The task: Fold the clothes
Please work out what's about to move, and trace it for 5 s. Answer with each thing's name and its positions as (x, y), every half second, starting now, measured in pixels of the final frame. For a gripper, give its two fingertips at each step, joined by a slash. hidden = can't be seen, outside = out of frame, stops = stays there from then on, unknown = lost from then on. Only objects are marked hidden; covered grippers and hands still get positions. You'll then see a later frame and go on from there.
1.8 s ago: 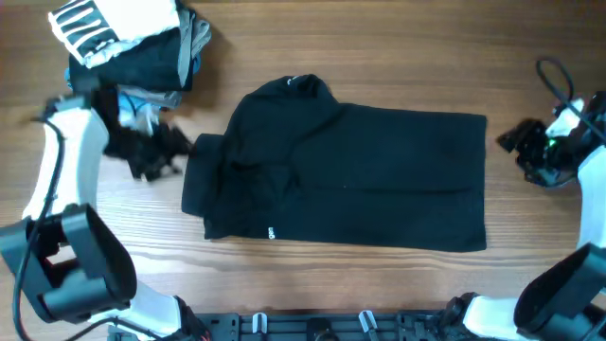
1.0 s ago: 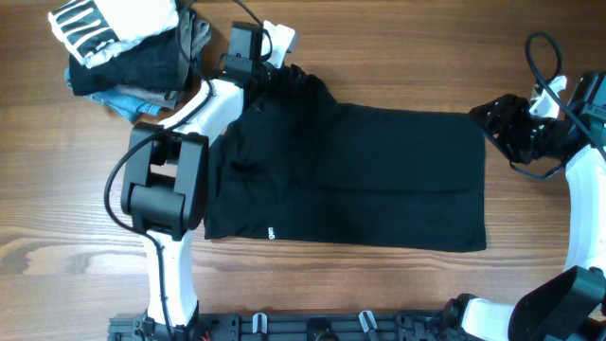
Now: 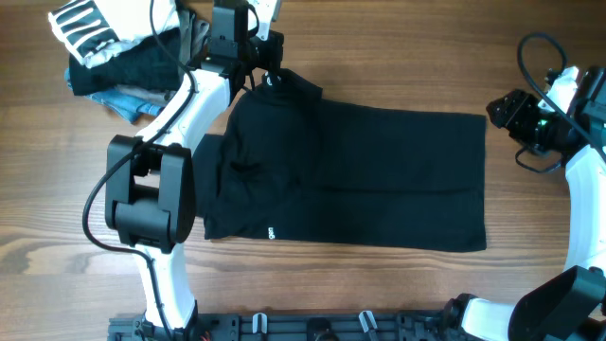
black t-shirt: (339, 171) (339, 171) (339, 171) (339, 170) (336, 170) (334, 182) (333, 189) (333, 195) stops
robot's left gripper: (280, 38)/(282, 38) (268, 55)/(290, 61) (267, 58)/(291, 64) (269, 72)/(287, 77) (260, 64)/(260, 64) (231, 125)/(231, 125) (213, 141)/(213, 141) (214, 184)/(215, 183) (213, 163)/(232, 159) (224, 156)/(244, 153) (226, 162)/(246, 159)
robot's right gripper: (488, 107)/(510, 123) (482, 107)/(503, 120) (470, 117)/(471, 118) (485, 103)/(486, 104) (487, 122)/(487, 122) (487, 147)/(487, 147) (500, 156)/(501, 157) (498, 173)/(500, 174) (445, 180)/(466, 191) (453, 179)/(453, 179) (478, 199)/(490, 205)

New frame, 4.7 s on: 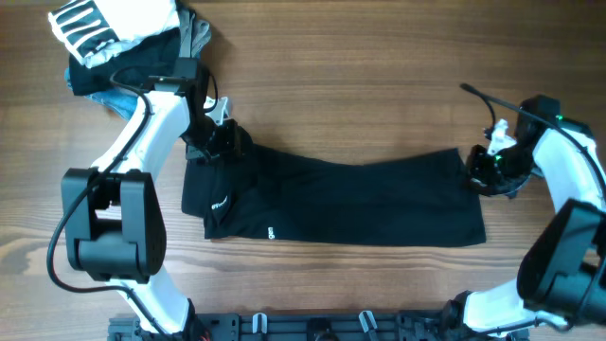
black t-shirt: (333, 197) (330, 198) (329, 198) (329, 198) (329, 198) (329, 198) (328, 197) (326, 196) (326, 196) (320, 195) (306, 194)
robot's left gripper: (226, 161)/(245, 157) (222, 163)/(250, 158) (217, 146)/(249, 143) (217, 151)/(249, 148) (219, 150)/(247, 149) (232, 157)/(233, 157) (231, 157)/(231, 157) (212, 165)/(229, 163) (254, 155)/(254, 155) (258, 227)/(258, 227) (264, 202)/(272, 203)
robot's right gripper: (461, 185)/(461, 186) (481, 195)/(499, 205) (453, 184)/(474, 197) (461, 208)/(462, 208) (450, 193)/(467, 204) (447, 190)/(461, 200) (469, 214)/(470, 214) (474, 197)/(488, 206) (472, 183)/(485, 195) (476, 179)/(488, 189) (466, 170)/(498, 196)

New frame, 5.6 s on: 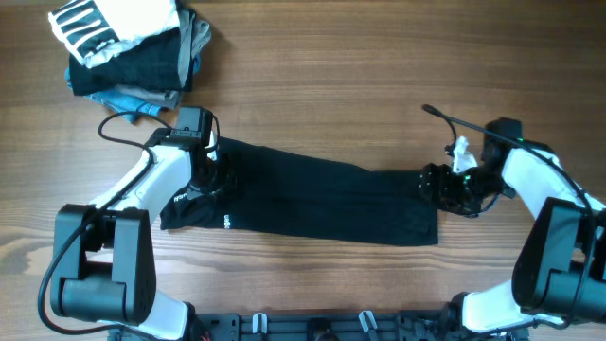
black t-shirt: (289, 192) (289, 192) (309, 184) (299, 182) (292, 182) (292, 182) (292, 182) (294, 182) (299, 183) (302, 192) (310, 185)
robot's left gripper: (217, 190)/(235, 184) (217, 190)/(236, 184) (205, 136)/(248, 135) (201, 144)/(244, 142) (195, 148)/(240, 146) (187, 155)/(235, 151) (192, 167)/(238, 162) (193, 173)/(224, 169) (226, 176)/(246, 178) (246, 187)/(246, 187) (260, 144)/(260, 144)
robot's right gripper: (412, 192)/(442, 206) (419, 199)/(419, 199) (455, 165)/(456, 165) (348, 166)/(349, 166) (323, 170)/(338, 175) (325, 200)/(325, 200) (367, 159)/(370, 160) (367, 175)/(371, 176) (366, 171)/(370, 173) (366, 171)/(370, 172) (406, 158)/(409, 160)

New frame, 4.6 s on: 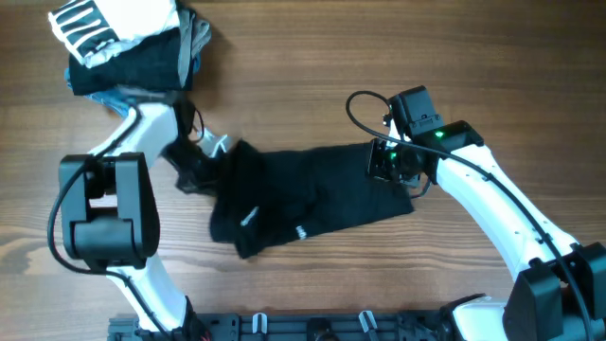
black t-shirt: (303, 194) (312, 182) (316, 182) (318, 179) (330, 181) (332, 181) (332, 167) (332, 160) (323, 159) (291, 155) (99, 19)
robot's left gripper: (232, 197)/(232, 197) (298, 150)/(298, 150) (295, 153)/(325, 162) (247, 129)/(277, 130) (247, 127)/(278, 128) (253, 131)/(278, 131) (292, 216)/(292, 216) (255, 121)/(278, 109) (307, 171)/(333, 153) (294, 169)/(296, 168) (75, 8)/(78, 3)
robot's right gripper: (368, 172)/(371, 173) (417, 156)/(419, 158) (386, 155)/(405, 161) (361, 170)/(362, 170) (382, 158)/(406, 161) (340, 181)/(340, 181) (373, 131)/(373, 131) (359, 166)/(359, 166) (358, 166)/(358, 166) (371, 150)/(371, 150) (379, 126)/(380, 126)

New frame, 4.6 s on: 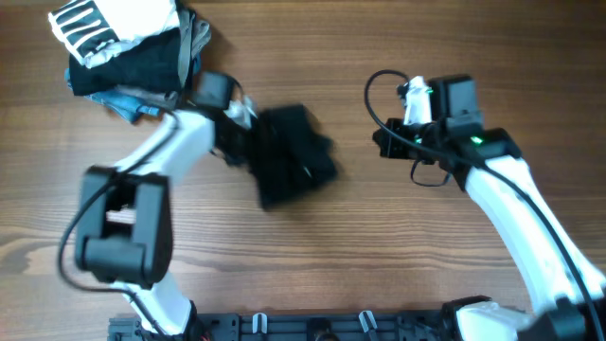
black t-shirt: (287, 154) (98, 19) (89, 30) (60, 72) (40, 95) stops
robot's left gripper: (275, 154)/(277, 153) (83, 24)/(94, 8) (74, 15)/outside (83, 42)/(117, 15) (44, 91)/(94, 62) (7, 139)/(85, 117) (7, 140)/(85, 117) (8, 140)/(86, 117) (8, 140)/(86, 117) (19, 137)/(100, 122) (156, 170)/(214, 188)
robot's right gripper: (374, 136)/(375, 136) (380, 126)/(381, 126) (380, 126)/(382, 126) (380, 126)/(383, 127) (399, 92)/(408, 91) (429, 117)/(494, 87) (440, 172)/(511, 135) (411, 199)/(465, 171) (407, 187)/(455, 170) stops

